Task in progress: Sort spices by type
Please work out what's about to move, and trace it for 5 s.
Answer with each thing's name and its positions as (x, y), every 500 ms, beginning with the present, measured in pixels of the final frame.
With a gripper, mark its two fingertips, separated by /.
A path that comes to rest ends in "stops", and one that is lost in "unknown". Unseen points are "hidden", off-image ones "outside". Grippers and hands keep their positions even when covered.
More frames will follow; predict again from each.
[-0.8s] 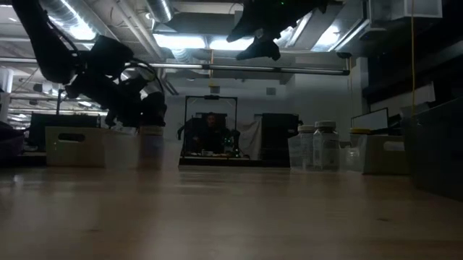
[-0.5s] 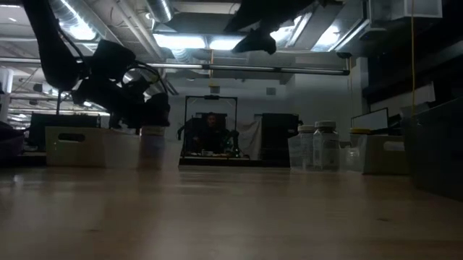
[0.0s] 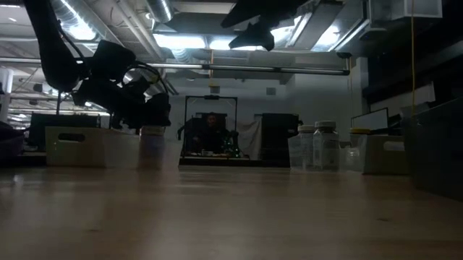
robot's left gripper: (160, 130)/(169, 128) (159, 131)/(170, 128) (159, 129)/(171, 127) (156, 93)/(167, 89) (147, 81)/(153, 75) (143, 68)/(141, 58) (132, 71)/(126, 57) (128, 58)/(122, 46) (128, 70)/(124, 58) (128, 76)/(125, 65) (128, 76)/(125, 65)
robot's right gripper: (223, 22)/(230, 44) (223, 23)/(230, 44) (223, 23)/(230, 44) outside/(241, 18) outside/(296, 6) (340, 21)/(339, 42) (375, 29)/(366, 53) (384, 36)/(365, 61) (365, 65)/(357, 83) (364, 75)/(356, 91) (364, 76)/(356, 92)

